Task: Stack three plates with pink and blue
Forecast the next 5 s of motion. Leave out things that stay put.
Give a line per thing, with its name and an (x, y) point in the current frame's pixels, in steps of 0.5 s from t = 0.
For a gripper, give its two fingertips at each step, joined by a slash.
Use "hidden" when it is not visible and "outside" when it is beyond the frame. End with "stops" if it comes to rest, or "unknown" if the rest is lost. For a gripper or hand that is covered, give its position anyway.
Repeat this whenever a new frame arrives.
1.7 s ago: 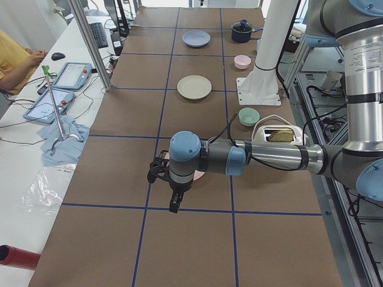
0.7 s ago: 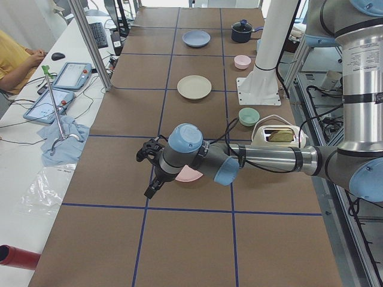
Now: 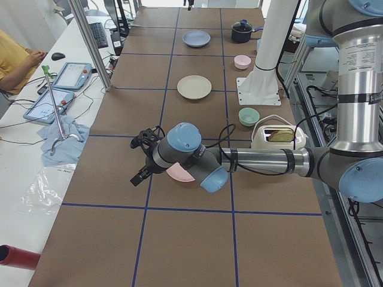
pink plate: (186, 161) (186, 161) (186, 161) (186, 161) (186, 160) (188, 160) (190, 144) (192, 118) (192, 107) (193, 95) (193, 86)
robot's left gripper: (135, 182)/(152, 168) (153, 194)/(165, 178) (167, 190)/(177, 174) (174, 187)/(182, 173) (178, 183)/(181, 177) (179, 180)/(180, 179) (182, 166)/(182, 166) (181, 130)/(181, 129) (187, 100)/(188, 99) (190, 95)/(190, 94) (189, 96)/(190, 93)

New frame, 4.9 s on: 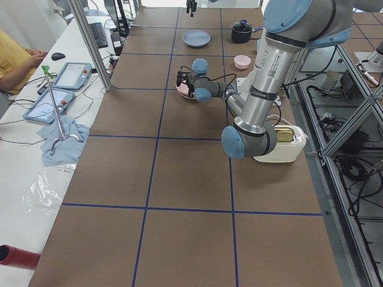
blue plate: (196, 38) (196, 38) (196, 38) (196, 38) (196, 38) (196, 39) (195, 41) (193, 45) (189, 54) (184, 63) (188, 74)
robot's left gripper: (189, 95)/(190, 94) (183, 100)/(187, 91) (163, 127)/(174, 116) (155, 155)/(171, 145) (156, 158)/(172, 148) (156, 159)/(172, 148) (156, 160)/(173, 150) (155, 176)/(171, 163) (155, 195)/(168, 178) (160, 203)/(170, 184) (160, 204)/(170, 185)
robot's right gripper: (191, 18)/(188, 14) (192, 19)/(189, 15) (195, 19)/(192, 15) (196, 27)/(194, 22) (197, 32)/(196, 28) (198, 33)/(197, 31) (196, 33)/(196, 33) (186, 35)/(186, 34) (178, 36)/(178, 36) (182, 54)/(182, 53) (188, 65)/(188, 65)

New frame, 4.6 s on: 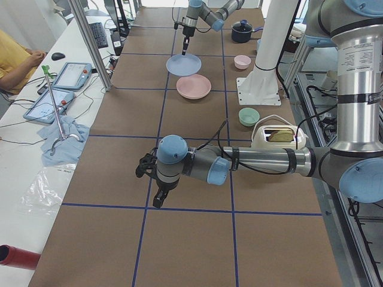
blue plate: (184, 65) (188, 76) (191, 81) (193, 85) stops
robot's left gripper: (160, 204)/(170, 185) (160, 204)/(170, 185) (160, 204)/(170, 185) (161, 205)/(171, 185) (169, 215)/(177, 194) (175, 219)/(184, 198) (176, 221)/(185, 200) (178, 220)/(184, 198) stops
robot's right gripper: (183, 56)/(183, 56) (188, 66)/(188, 66) (191, 71)/(191, 70) (188, 69)/(189, 65) (175, 48)/(175, 42) (171, 24)/(168, 18) (180, 12)/(177, 7) (195, 10)/(193, 5) (197, 10)/(195, 5) stops

